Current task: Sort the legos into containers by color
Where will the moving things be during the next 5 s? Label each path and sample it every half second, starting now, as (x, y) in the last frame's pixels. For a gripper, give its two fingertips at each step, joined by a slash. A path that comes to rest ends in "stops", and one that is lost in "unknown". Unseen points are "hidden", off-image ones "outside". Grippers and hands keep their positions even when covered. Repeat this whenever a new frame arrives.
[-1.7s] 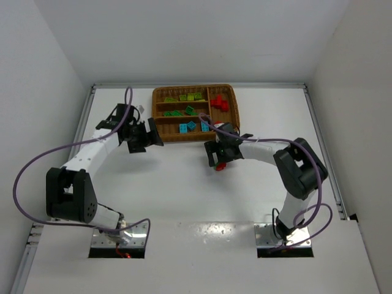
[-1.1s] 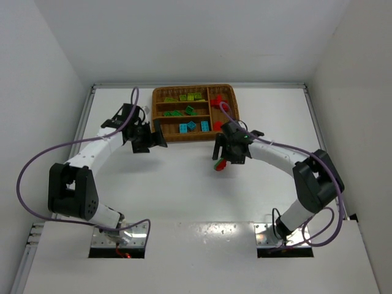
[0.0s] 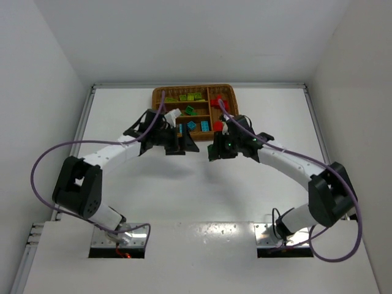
green lego brick: (211, 153) (208, 155) (206, 157) (206, 157) hidden hidden hidden hidden (204, 153) stops
robot's left gripper: (186, 153)/(199, 150) (199, 152)/(210, 151) (203, 150)/(211, 149) (206, 149)/(211, 149) (202, 152)/(209, 149) (203, 153)/(209, 149) (205, 152)/(210, 148) (206, 151)/(210, 148) (203, 150)/(207, 148) (201, 148)/(204, 146) (202, 148)/(203, 147)
robot's right gripper: (210, 156)/(217, 156) (208, 159)/(214, 158) (206, 161)/(212, 160) (206, 161)/(211, 159) (207, 158)/(213, 156) (207, 156)/(213, 155) (208, 156)/(213, 154) (208, 156)/(213, 154) (205, 157)/(215, 154) (209, 153)/(217, 151) (204, 152)/(210, 152)

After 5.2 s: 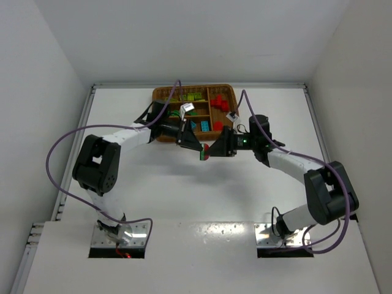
robot's right gripper: (205, 153)/(209, 154) (204, 154)/(206, 155) (203, 152)/(205, 153) (214, 149)/(214, 149) (208, 147)/(212, 150) (202, 145)/(204, 146) (199, 146)/(200, 148) stops

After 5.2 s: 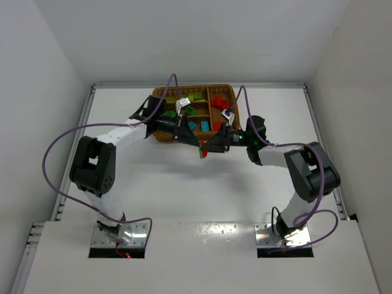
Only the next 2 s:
red lego brick: (204, 149) (208, 142) (218, 128) (227, 116) (224, 115)
green lego brick: (200, 150) (195, 142) (183, 120) (176, 107) (178, 111)
robot's left gripper: (198, 144)/(199, 143) (193, 140)/(195, 139) (172, 100)/(177, 97) (168, 109)/(174, 106) (165, 109)/(180, 101)
robot's right gripper: (201, 148)/(202, 149) (205, 140)/(207, 142) (219, 112)/(224, 115) (228, 114)/(234, 116) (218, 105)/(234, 110)

